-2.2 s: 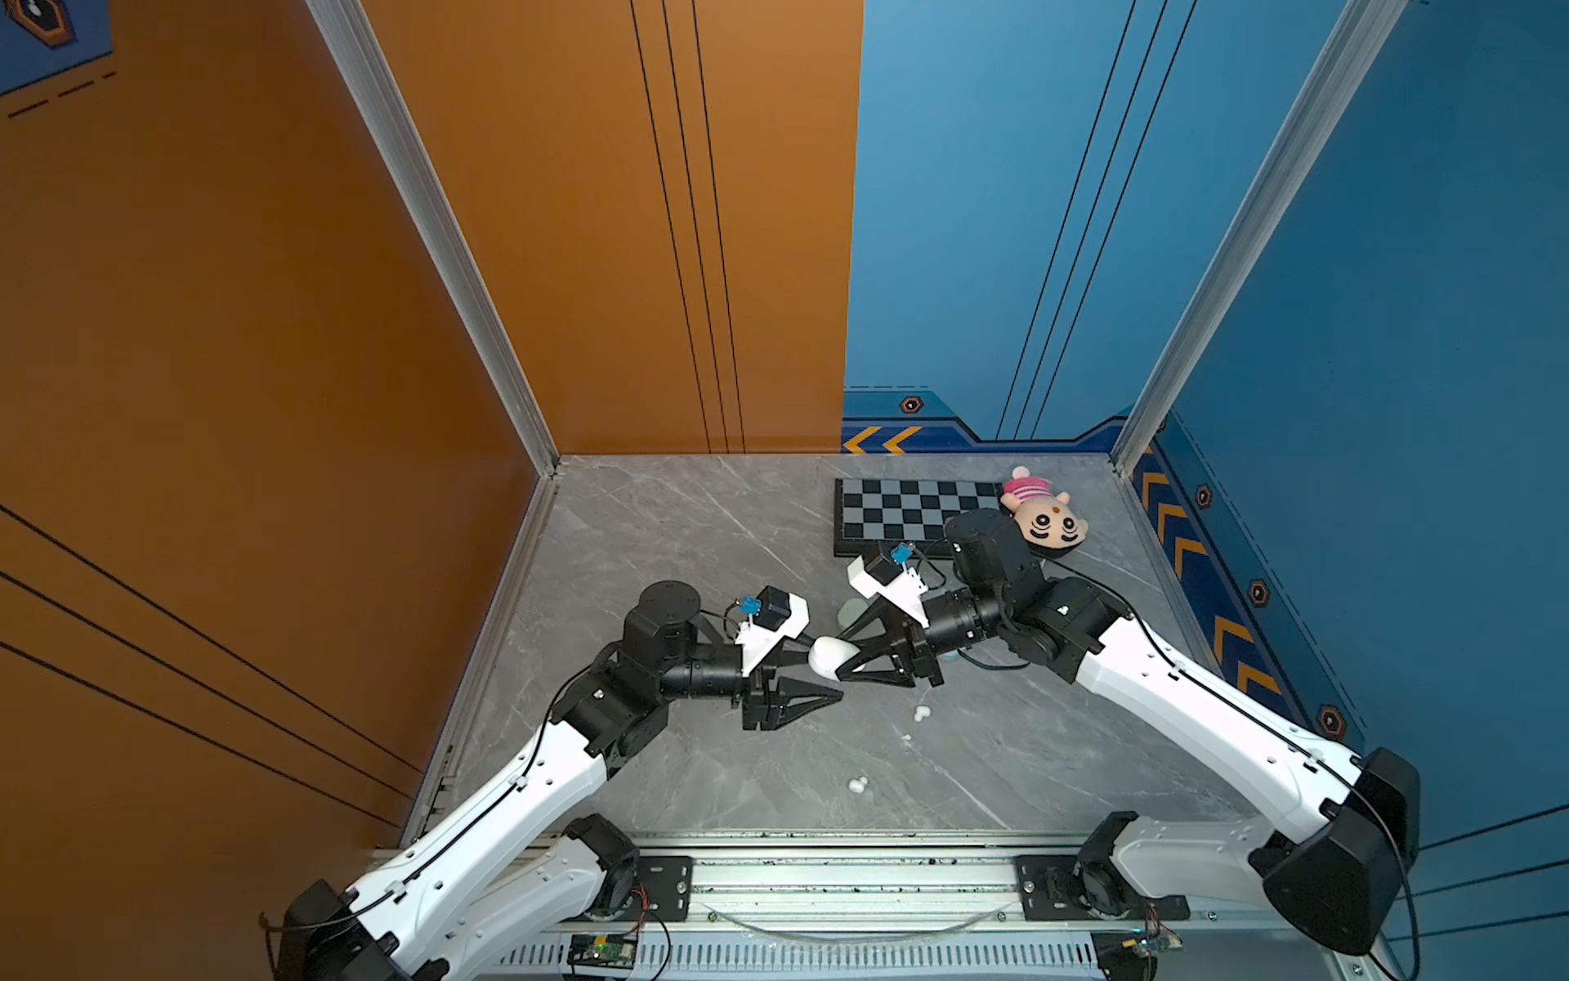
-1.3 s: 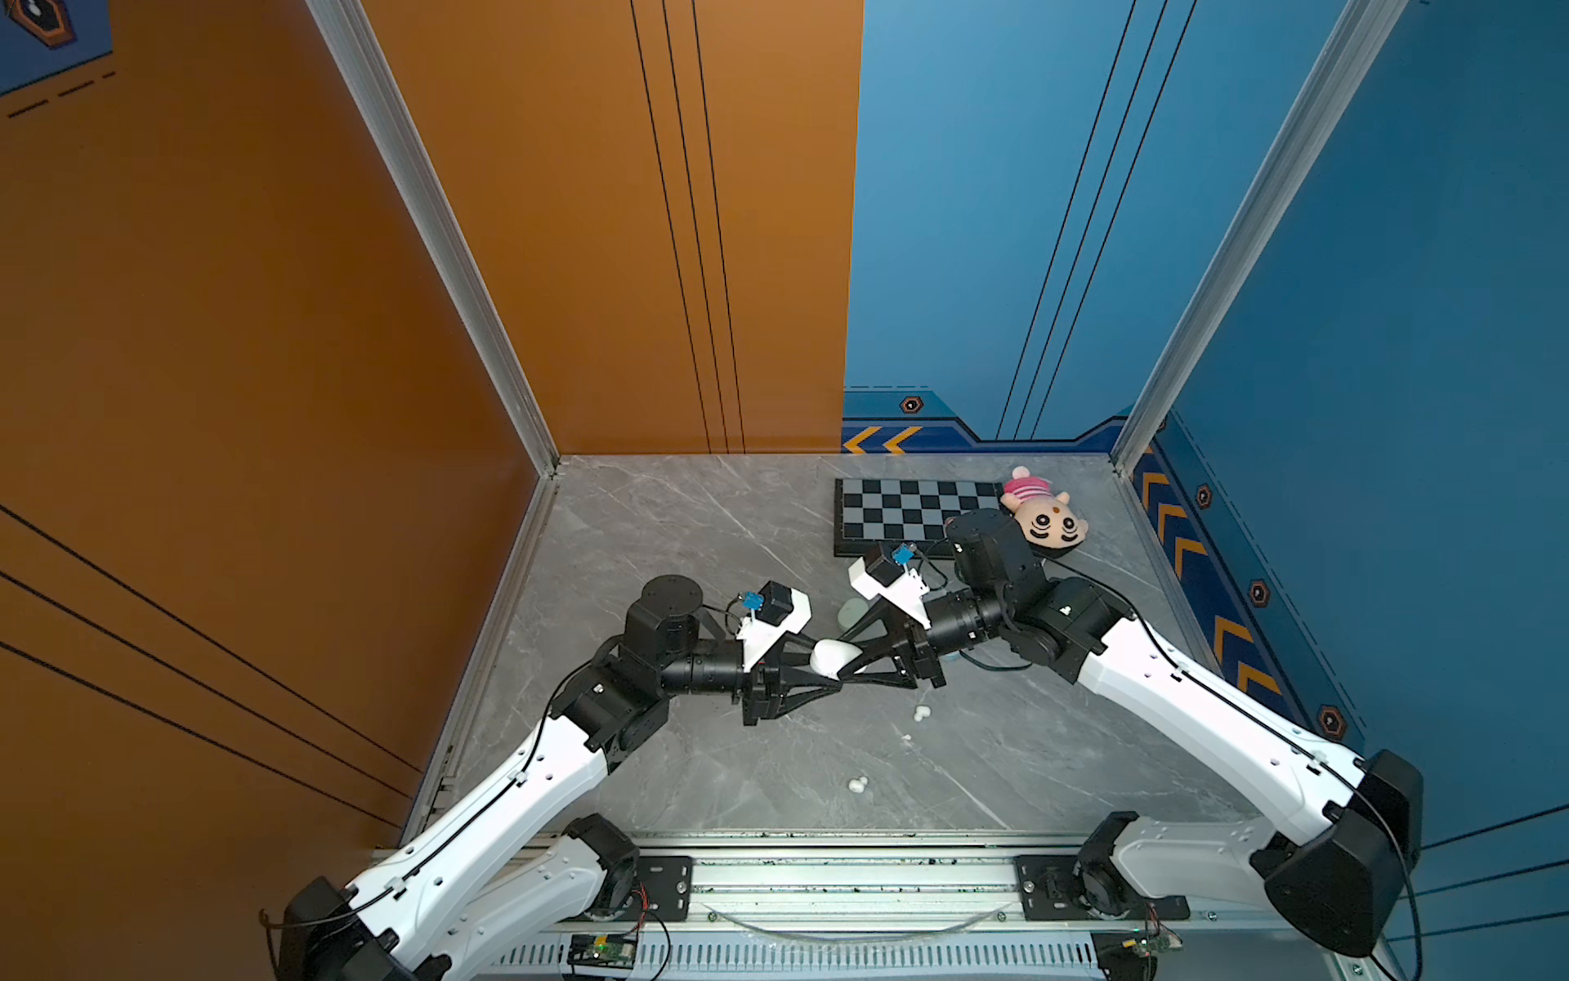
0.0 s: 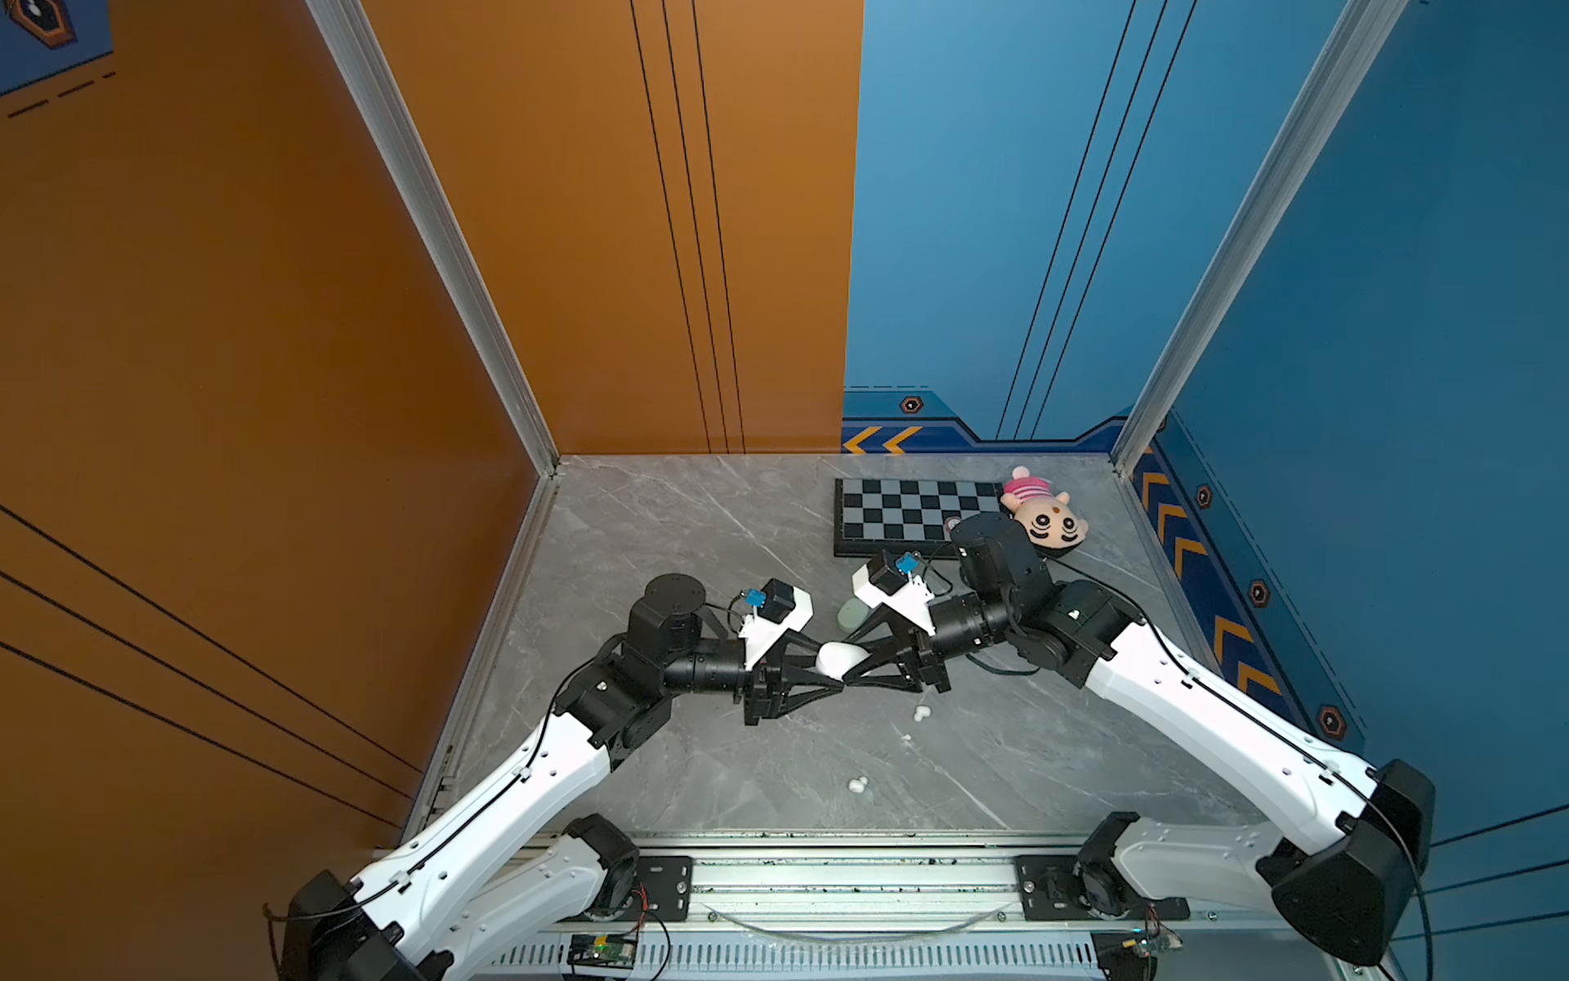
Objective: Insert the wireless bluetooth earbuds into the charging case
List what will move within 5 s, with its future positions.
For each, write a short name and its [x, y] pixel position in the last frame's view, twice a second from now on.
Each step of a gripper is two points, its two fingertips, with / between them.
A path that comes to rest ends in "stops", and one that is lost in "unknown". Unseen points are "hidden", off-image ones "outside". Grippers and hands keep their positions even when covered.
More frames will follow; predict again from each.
robot's left gripper: [837, 659]/[842, 686] [838, 656]/[843, 683] [837, 652]/[843, 679] [836, 648]/[843, 674] [837, 649]/[843, 675] [838, 652]/[844, 677] [836, 643]/[846, 681] [800, 603]/[821, 648] [828, 597]/[842, 625] [843, 613]/[847, 622] [843, 614]/[846, 620]
robot's right gripper: [845, 677]/[843, 651] [845, 679]/[844, 641] [848, 671]/[848, 634] [846, 654]/[848, 620] [846, 636]/[852, 604] [855, 620]/[857, 611] [862, 615]/[863, 610] [874, 604]/[876, 598] [861, 615]/[862, 609] stops

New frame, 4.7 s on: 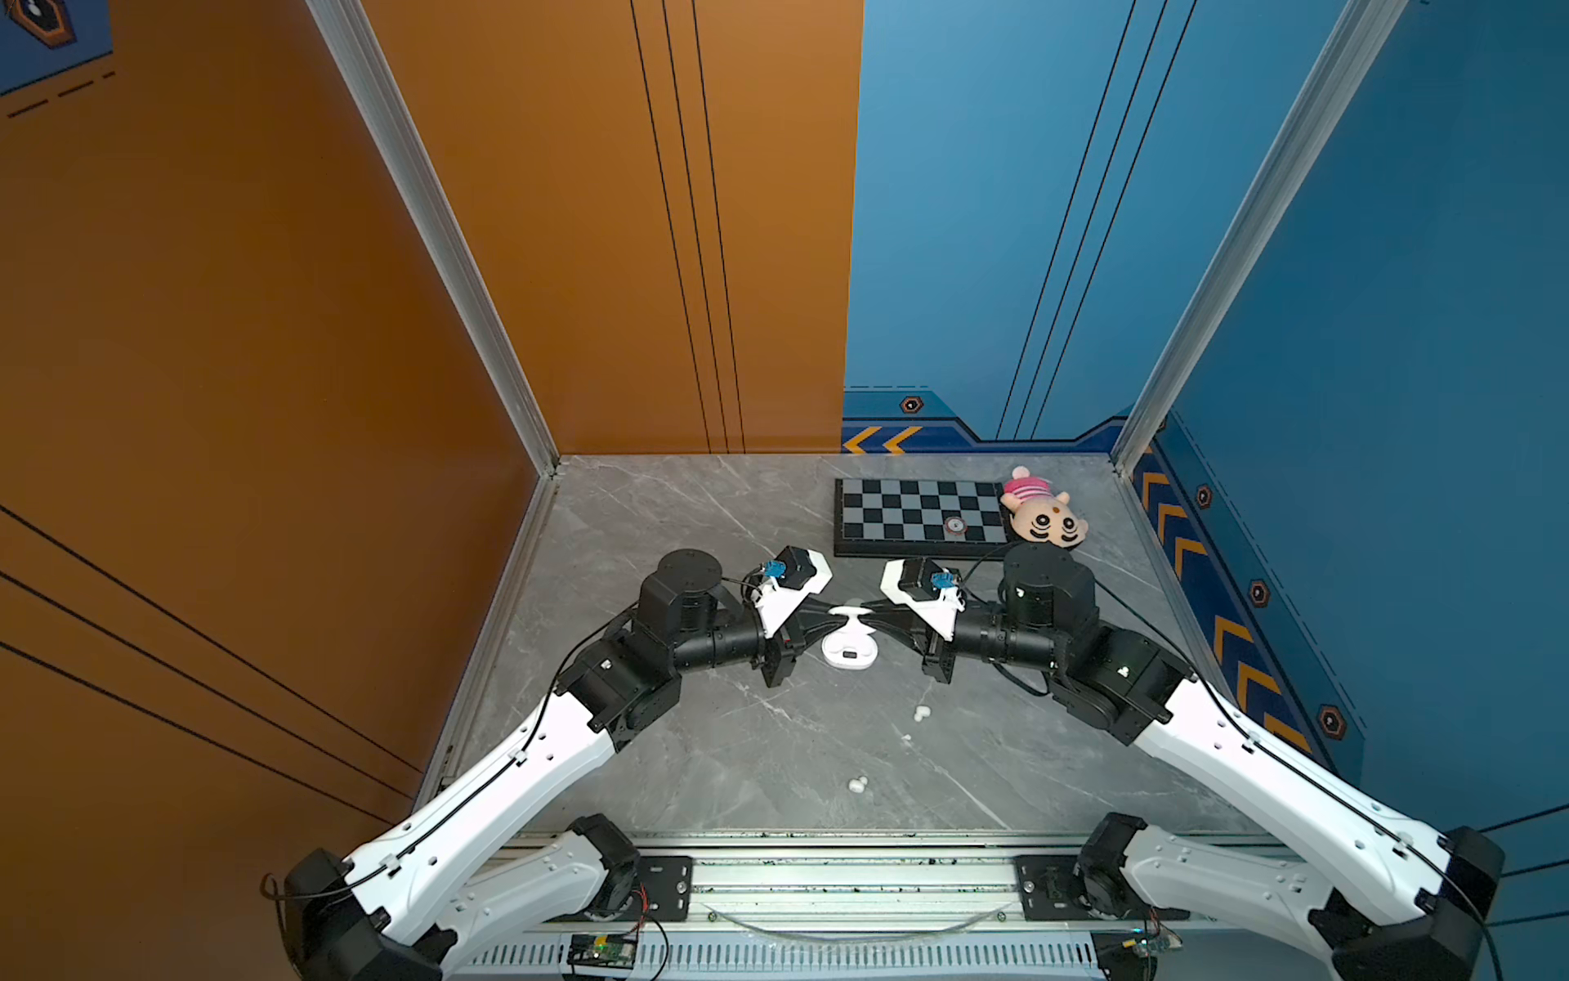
white charging case: [848, 638] [846, 633] [811, 638] [809, 642] [807, 646] [807, 647] [807, 647] [807, 647] [808, 647] stops
white earbud: [922, 714] [922, 714] [922, 714] [922, 714] [922, 714] hidden hidden hidden [917, 713] [917, 685] [917, 656]
robot's left gripper: [843, 615]/[846, 620] [837, 608]/[840, 614] [799, 618]/[803, 623] [795, 633]/[799, 637] stops
robot's right gripper: [860, 616]/[862, 610] [857, 622]/[869, 588] [924, 569]/[948, 573] [957, 640]/[977, 666] [933, 686]/[954, 716] [925, 701]/[943, 727] [924, 706]/[934, 721] [920, 704]/[930, 718] [923, 708]/[930, 717] [923, 707]/[928, 713] [912, 650]/[918, 656]

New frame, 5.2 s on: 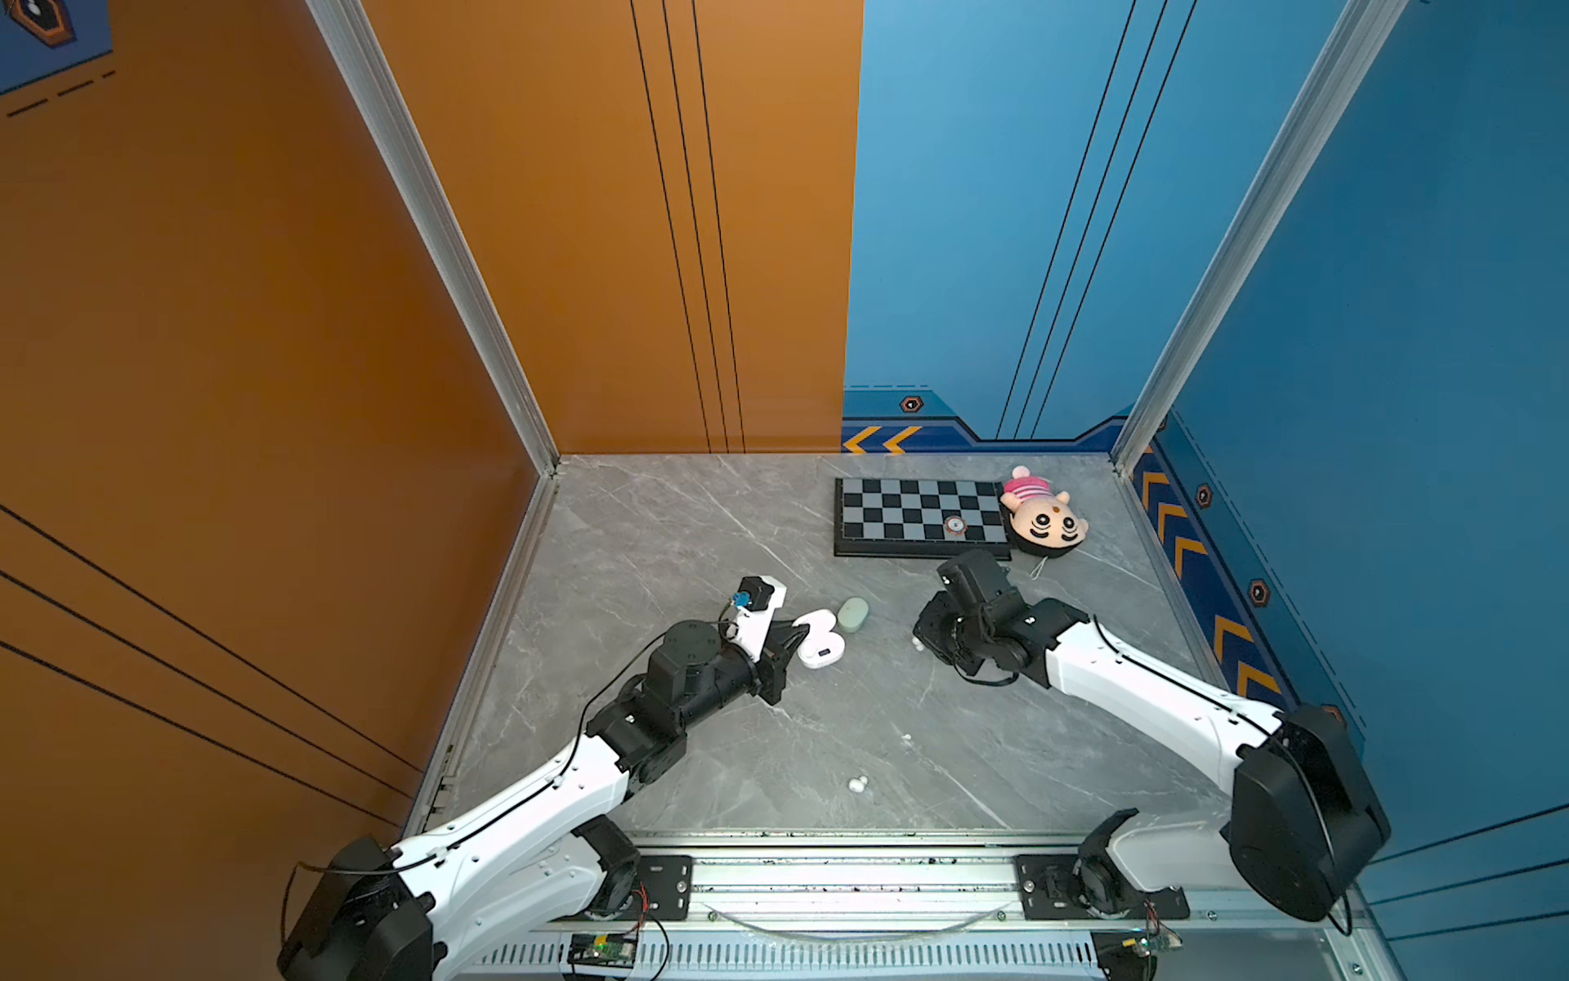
white earbud: [917, 645] [894, 600] [847, 599] hidden hidden hidden hidden hidden hidden hidden hidden
robot's left gripper: [804, 626]/[808, 629] [808, 609]/[812, 612] [817, 598]/[821, 602] stops
robot's right gripper: [917, 631]/[923, 636] [899, 581]/[902, 584] [843, 585]/[844, 588] [823, 607]/[825, 608] [826, 606]/[828, 607] [816, 613]/[819, 614] [823, 605]/[826, 605] [823, 605]/[826, 605] [821, 612]/[823, 613] [821, 610]/[824, 611] [826, 604]/[835, 605]

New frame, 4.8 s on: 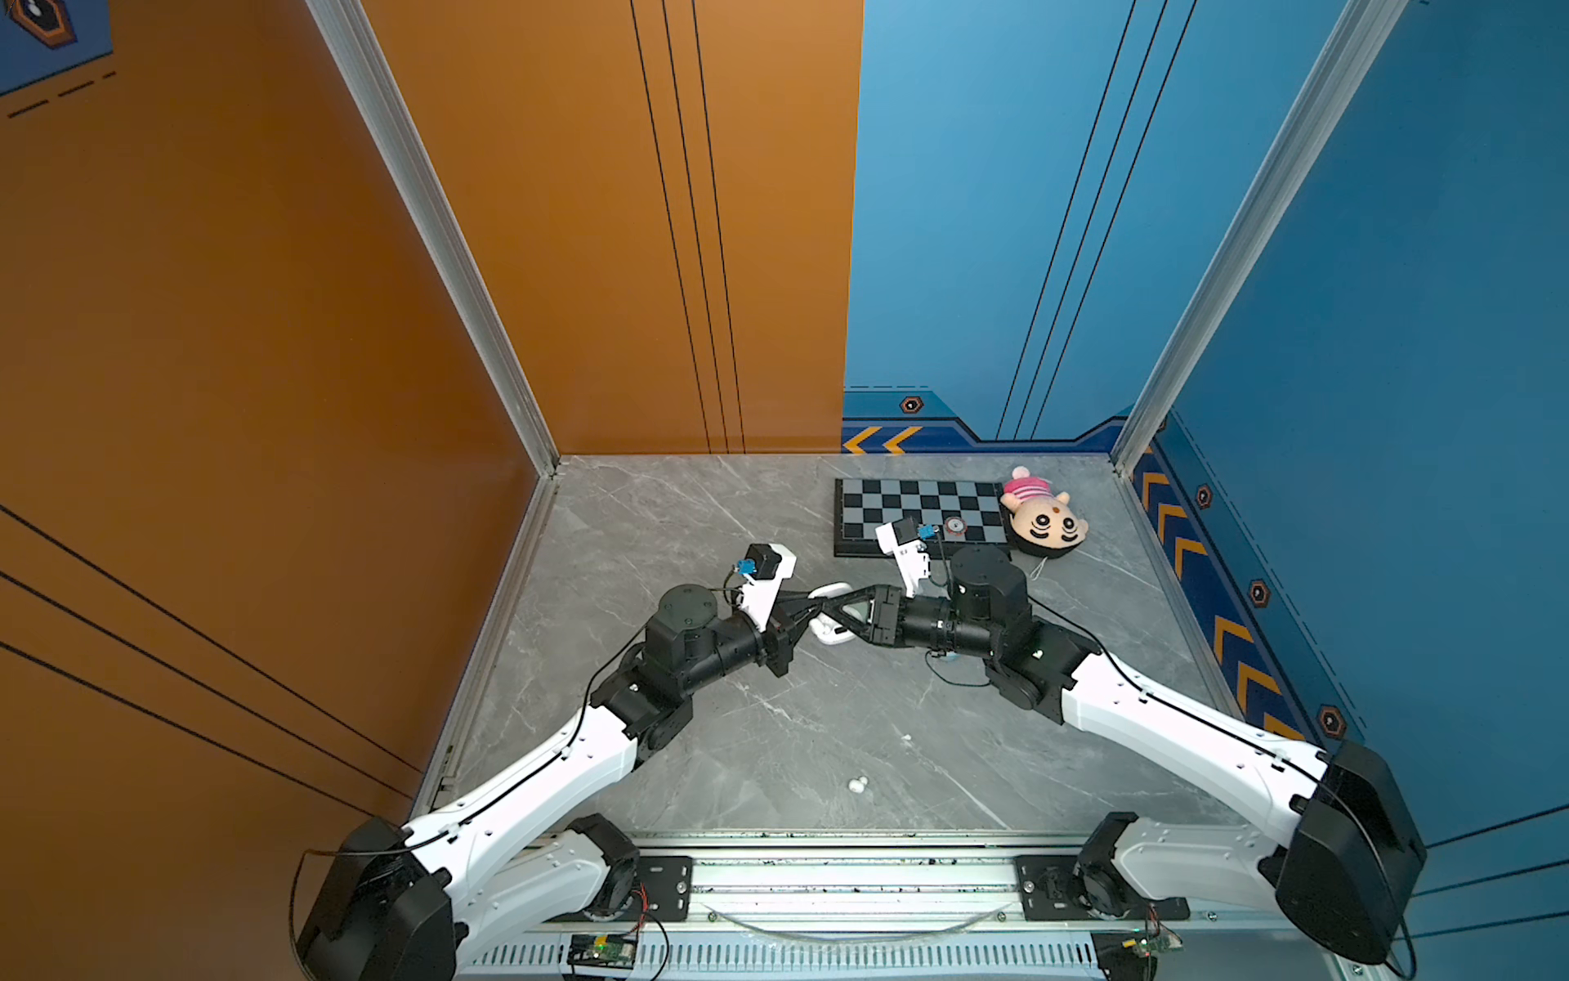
white charging case: [833, 613] [831, 611] [800, 595] [766, 604] [740, 619] [739, 625] [738, 630] [757, 628] [783, 625] [838, 620] [852, 620]
white earbud: hidden hidden [797, 610] [764, 619] [740, 634] [739, 639] [738, 645] [756, 642] [780, 639] [833, 635] [846, 633]
white earbud: [858, 785] [858, 785] [858, 785] [858, 785] [858, 785] hidden hidden hidden hidden [858, 630] [854, 620]
robot's left gripper: [821, 597]/[825, 600] [820, 598]/[824, 601] [780, 577]/[785, 580] [750, 592]/[755, 594] [719, 612]/[725, 615] [721, 620]/[726, 623] [720, 620]/[725, 622] [724, 621]/[729, 623] [771, 611]/[775, 614] [830, 605]/[833, 609] [845, 602]/[848, 606]
robot's right gripper: [824, 606]/[832, 607] [826, 603]/[837, 604] [868, 582]/[880, 584] [875, 730]/[894, 713] [858, 802]/[857, 768] [850, 802]/[849, 775] [852, 793]/[852, 778] [852, 786]/[852, 777] [857, 693]/[861, 687] [861, 624]/[865, 622] [855, 610]/[859, 609]

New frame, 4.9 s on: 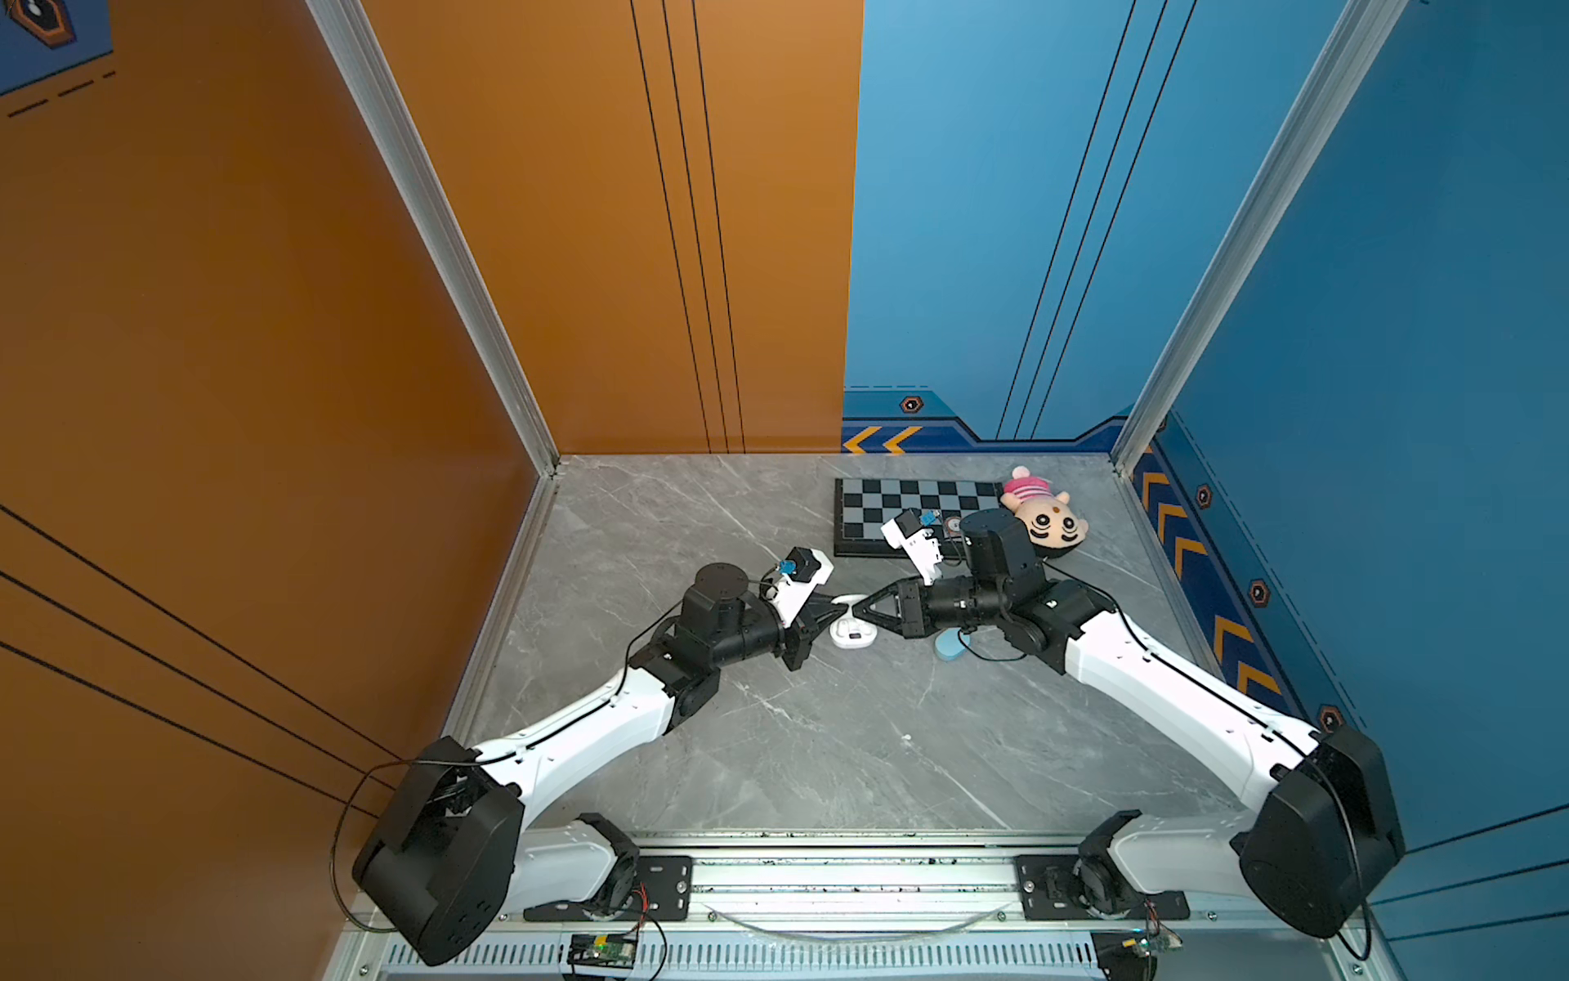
white charging case: [851, 623] [856, 611] [856, 608] [874, 619] [892, 630] [912, 655] [931, 679] [946, 699] stops
white earbud: [846, 635] [848, 623] [848, 623] [867, 633] [885, 643] [904, 666] [923, 690] [939, 709] [939, 709] [939, 709] hidden
white earbud: [853, 620] [858, 616] [860, 616] [881, 628] [902, 640] [921, 664] [939, 687] [954, 706] [954, 706] [954, 706] hidden
robot's left gripper: [844, 604]/[847, 608] [846, 593]/[849, 597] [846, 592]/[850, 596] [855, 597]/[859, 602] [884, 610]/[887, 615] [951, 671]/[953, 676] [947, 680]/[950, 685] [944, 677]/[947, 684] [936, 668]/[946, 687] [862, 581]/[905, 633] [800, 597]/[848, 640]
robot's right gripper: [855, 611]/[859, 610] [859, 605]/[863, 604] [859, 603]/[866, 601] [872, 578]/[888, 574] [954, 514]/[974, 521] [1019, 595]/[1040, 615] [1028, 603]/[1048, 625] [1028, 603]/[1048, 625] [1027, 608]/[1048, 629] [978, 637]/[1010, 649] [950, 663]/[981, 666]

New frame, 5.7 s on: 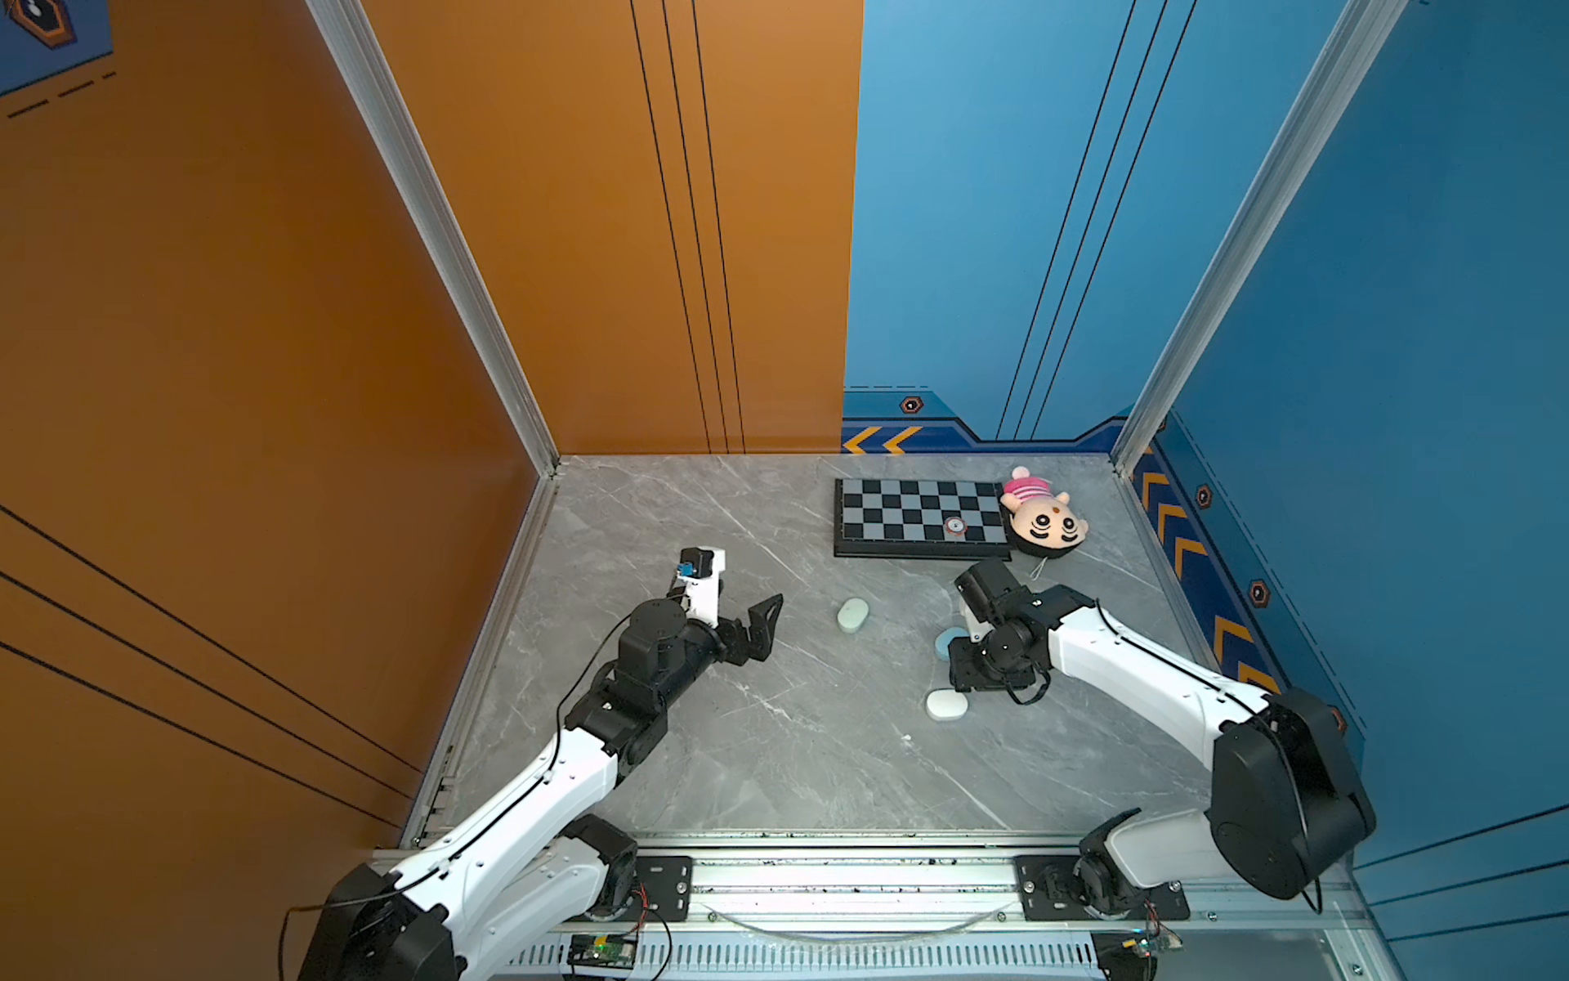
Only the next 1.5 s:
robot's left gripper: [723, 583]/[780, 598] [585, 631]/[648, 616] [602, 608]/[661, 599] [618, 593]/[676, 592]
robot's right gripper: [952, 680]/[985, 679] [1032, 606]/[1068, 605] [1042, 622]/[1078, 626] [1014, 590]/[1072, 596]

